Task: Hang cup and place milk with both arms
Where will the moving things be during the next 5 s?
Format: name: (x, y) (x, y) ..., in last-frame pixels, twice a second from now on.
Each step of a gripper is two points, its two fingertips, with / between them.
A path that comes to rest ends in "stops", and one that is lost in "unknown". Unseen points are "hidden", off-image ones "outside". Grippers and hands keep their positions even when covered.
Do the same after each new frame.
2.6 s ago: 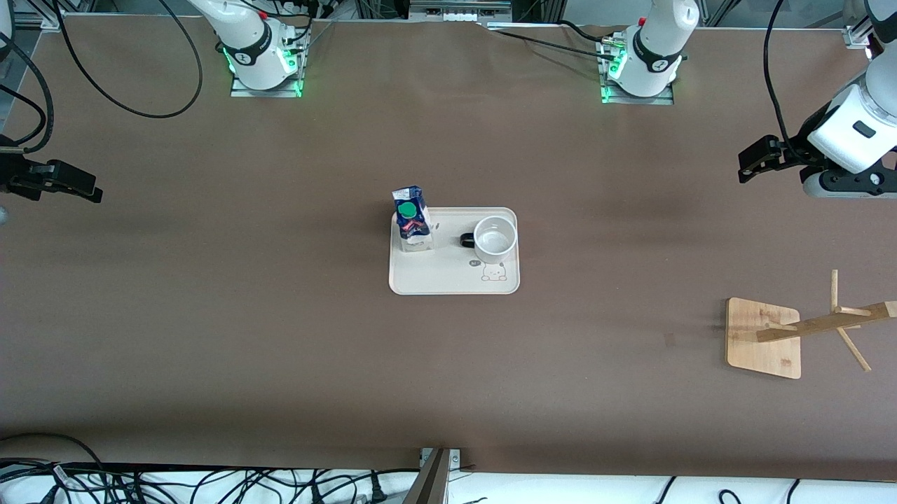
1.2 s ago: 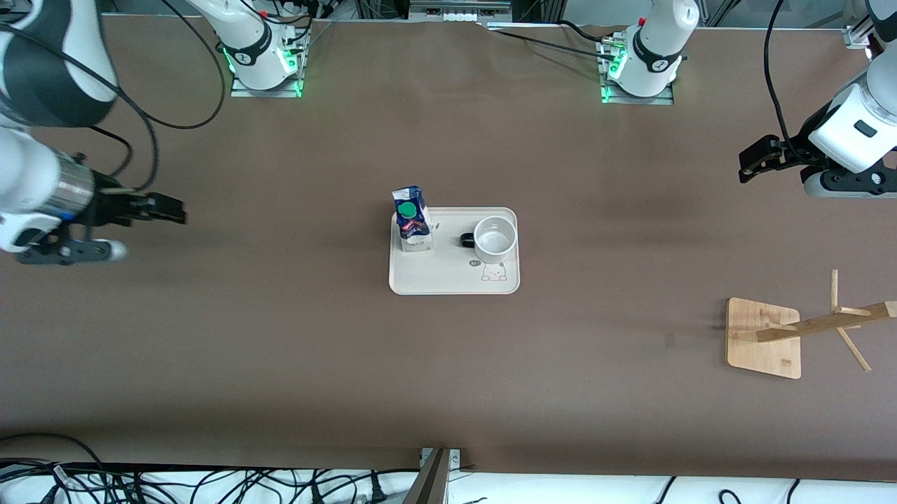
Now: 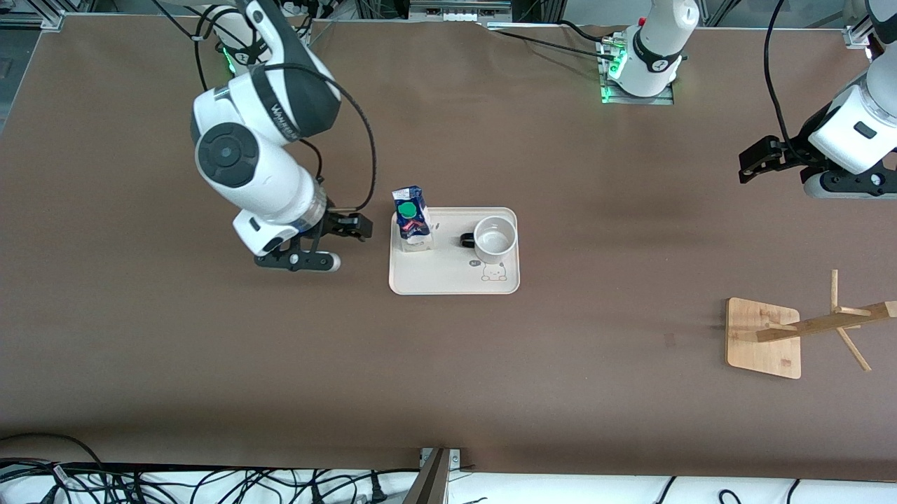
robot's left gripper: (743, 178)/(800, 178) (743, 178)/(800, 178) (743, 178)/(800, 178) (743, 178)/(800, 178) (743, 178)/(800, 178) (744, 178)/(800, 178) (744, 178)/(800, 178) (743, 178)/(800, 178) (733, 174)/(789, 175) (714, 174)/(768, 177) (674, 166)/(725, 188)
robot's right gripper: (316, 234)/(361, 237) (349, 221)/(392, 228) (357, 223)/(400, 224) (380, 214)/(423, 211) (380, 221)/(422, 213) (381, 224)/(422, 216) (386, 221)/(426, 212) (389, 219)/(428, 210) (385, 223)/(419, 213) (396, 220)/(409, 216) (401, 219)/(410, 216)

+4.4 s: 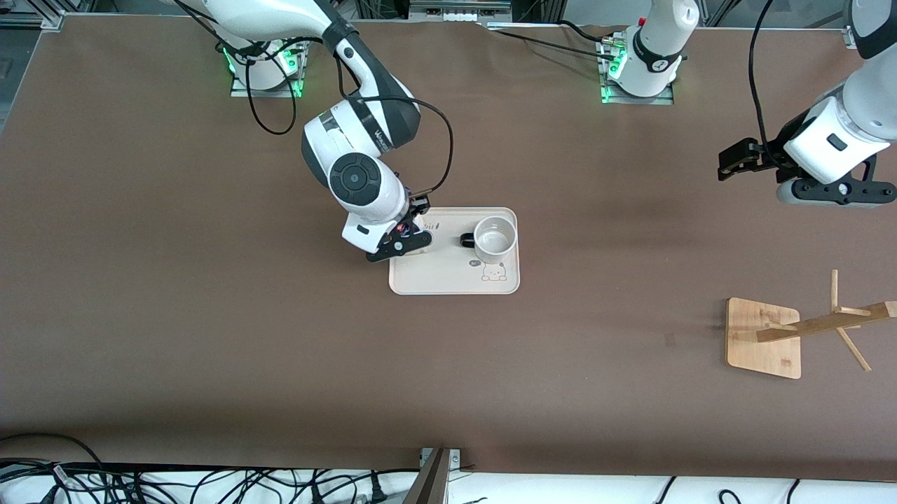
blue and white milk carton: (412, 220) (410, 224) (397, 228) (345, 233) (281, 228) (201, 223) (195, 226) (200, 230) (207, 234) (227, 238) (234, 244)
white smiley mug: (492, 238) (490, 238) (488, 238) (488, 238) (488, 238) (488, 238) (490, 240) (493, 243) (504, 244) (580, 230) (696, 265)
robot's left gripper: (721, 175)/(774, 178) (680, 165)/(734, 181) (638, 173)/(678, 203) (570, 192)/(595, 230) (518, 213)/(530, 251) (489, 213)/(498, 248) (487, 209)/(495, 243) (492, 224)/(494, 232) (491, 222)/(492, 224) (536, 191)/(539, 193) (685, 247)/(689, 248)
robot's right gripper: (395, 221)/(409, 217) (401, 219)/(409, 216) (399, 217)/(408, 215) (345, 217)/(355, 215) (270, 217)/(281, 217) (183, 214)/(195, 212) (155, 209)/(167, 208) (158, 214)/(169, 214) (191, 231)/(201, 231) (214, 236)/(224, 236) (212, 244)/(231, 243)

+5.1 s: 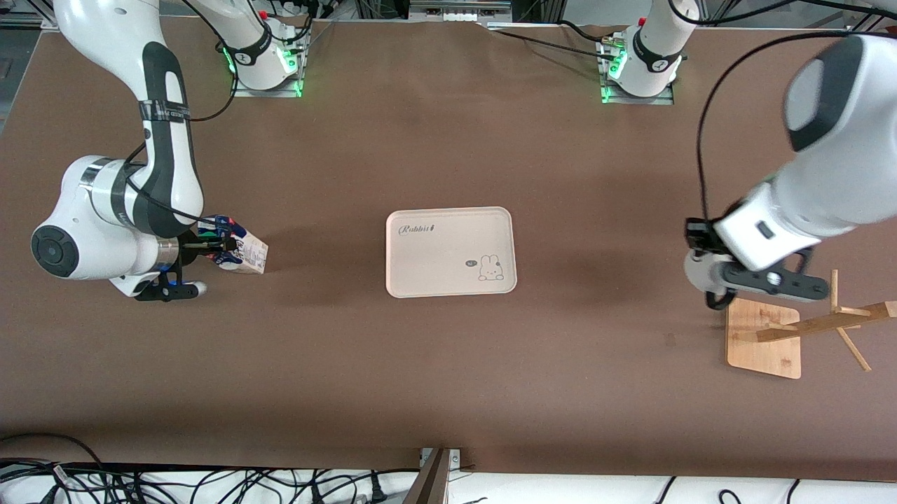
white smiley mug: (711, 270) (756, 301) (797, 300) (808, 289) (815, 282) (827, 278) (836, 316) (830, 333) (821, 323) (819, 317) (819, 315)
robot's left gripper: (697, 251)/(701, 251) (744, 288)/(747, 288) (786, 294)/(789, 293) (789, 288)/(793, 287) (794, 277)/(798, 276) (812, 274)/(816, 274) (805, 273)/(822, 271) (774, 258)/(819, 256) (761, 243)/(818, 247) (756, 218)/(811, 216) (753, 191)/(810, 190)
robot's right gripper: (210, 245)/(232, 244) (197, 239)/(235, 236) (140, 224)/(184, 220) (75, 215)/(128, 210) (56, 212)/(108, 205) (13, 199)/(74, 187) (4, 210)/(69, 199) outside/(61, 181) (9, 186)/(71, 187) (20, 188)/(81, 187) (23, 187)/(83, 186)

